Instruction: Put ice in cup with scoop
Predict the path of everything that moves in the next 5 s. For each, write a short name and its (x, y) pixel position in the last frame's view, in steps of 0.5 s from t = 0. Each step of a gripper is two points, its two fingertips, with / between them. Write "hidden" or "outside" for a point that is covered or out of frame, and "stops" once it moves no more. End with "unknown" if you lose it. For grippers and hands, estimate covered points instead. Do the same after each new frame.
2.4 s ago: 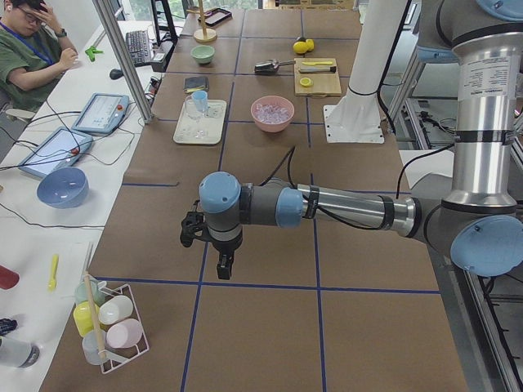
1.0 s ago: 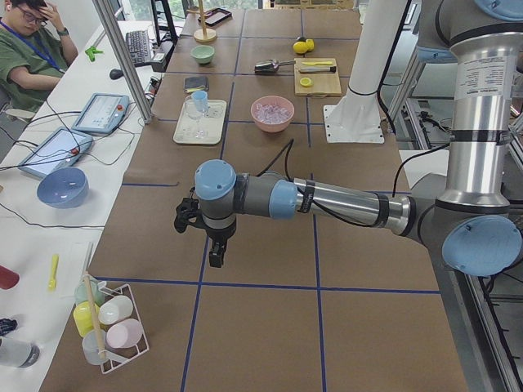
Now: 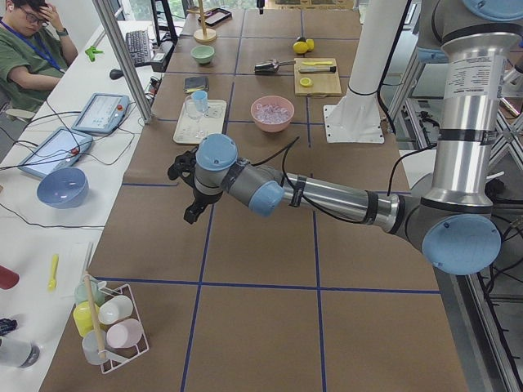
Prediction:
robot's left gripper: (195, 218)/(213, 197) (216, 186)/(237, 174) (234, 160)/(255, 156) (250, 144)/(269, 143) (257, 135)/(276, 136) stops
robot's right gripper: (265, 17)/(263, 11) (265, 21)/(261, 15) (263, 21)/(260, 15) (263, 22)/(260, 16) (265, 26)/(261, 20) (274, 38)/(272, 31) (291, 52)/(289, 45) (295, 68)/(294, 61) (296, 71)/(295, 66) stops

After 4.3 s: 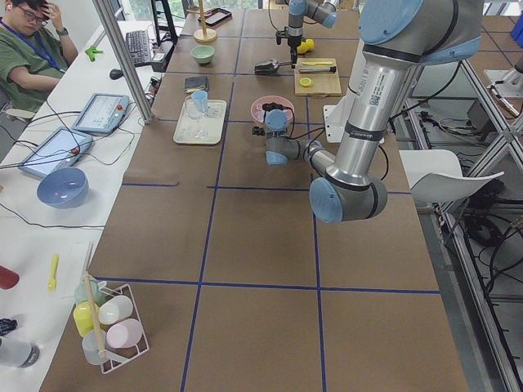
metal scoop: (270, 66) (269, 65) (268, 63) (266, 62) (264, 58) (263, 58) (264, 62) (270, 68) (274, 74) (277, 79) (280, 84)
robot's right gripper: (296, 71)/(295, 66) (295, 70)/(295, 66) (295, 69)/(295, 66) (292, 66)/(292, 64) (290, 59)/(290, 57) (286, 56)/(283, 54) (289, 55)/(287, 54) (296, 55)/(293, 53) (297, 56)/(294, 54) (297, 56)/(294, 55) (298, 61)/(295, 59)

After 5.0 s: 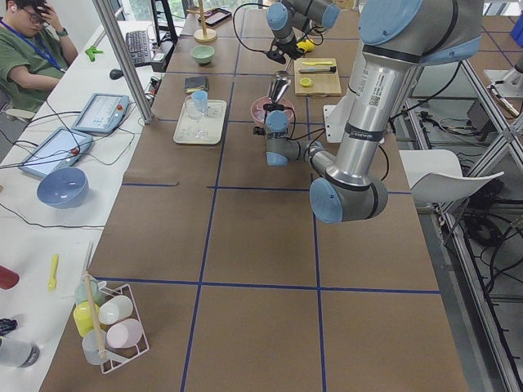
metal scoop: (279, 84) (280, 88) (280, 92) (279, 97) (277, 100) (277, 100) (276, 100) (274, 94) (264, 84) (252, 73) (238, 73)
robot's right gripper: (298, 61)/(295, 59) (300, 64)/(296, 63) (298, 69)/(295, 67) (295, 76)/(292, 75) (293, 84)/(290, 82) (293, 87)/(289, 86) (292, 87)/(288, 86) (291, 83)/(287, 81) (288, 77)/(284, 76) (279, 67)/(276, 66) (263, 66)/(261, 64)

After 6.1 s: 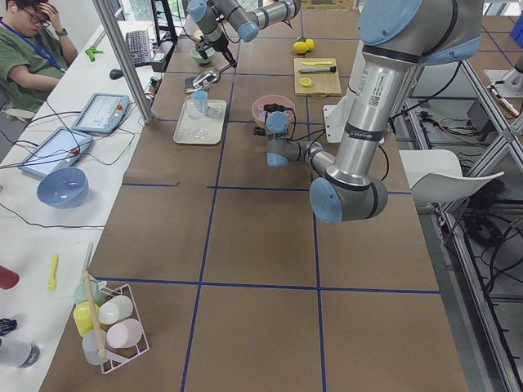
metal scoop: (209, 76) (212, 74) (212, 74) (212, 74) (213, 74) (214, 74) (214, 70) (214, 67) (217, 61) (227, 48) (234, 43)
robot's left gripper: (260, 133)/(279, 135) (260, 134)/(279, 135) (260, 134)/(279, 135) (260, 134)/(279, 135) (261, 134)/(279, 135) (260, 134)/(279, 135) (260, 134)/(279, 135) (261, 133)/(279, 135) (257, 133)/(275, 134) (241, 136)/(260, 135) (223, 141)/(243, 138)
robot's right gripper: (238, 68)/(237, 66) (241, 62)/(239, 59) (239, 60)/(238, 57) (239, 59)/(237, 56) (240, 56)/(237, 53) (241, 58)/(239, 55) (239, 56)/(237, 54) (240, 55)/(238, 53) (244, 51)/(242, 49) (256, 44)/(255, 42) (265, 40)/(263, 38)

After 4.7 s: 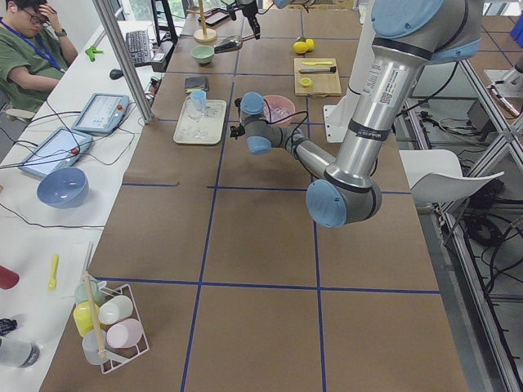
metal scoop: (231, 43) (235, 42) (239, 41) (243, 40) (244, 41) (246, 42) (252, 49) (261, 59) (265, 64) stops
robot's left gripper: (236, 137)/(256, 135) (211, 147)/(232, 144) (184, 192)/(207, 184) (171, 236)/(191, 216) (205, 280)/(218, 252) (232, 290)/(242, 261) stops
robot's right gripper: (261, 42)/(260, 39) (266, 40)/(265, 38) (268, 40)/(267, 38) (271, 38)/(270, 36) (272, 39)/(271, 37) (273, 44)/(272, 42) (281, 56)/(281, 54) (289, 64)/(289, 62) (291, 67)/(291, 65) (292, 69)/(292, 67) (288, 72)/(288, 65)

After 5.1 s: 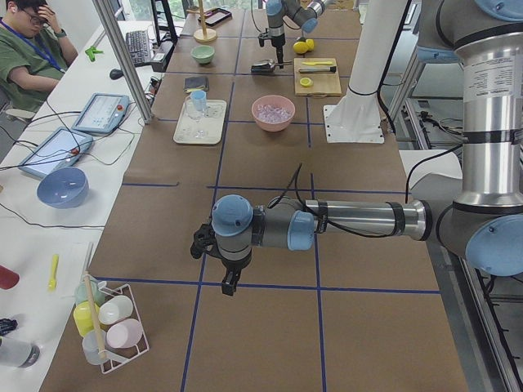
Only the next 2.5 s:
robot's right gripper: (284, 71)/(284, 63) (269, 54)/(269, 46) (267, 29)/(264, 22) (274, 12)/(272, 6) stops

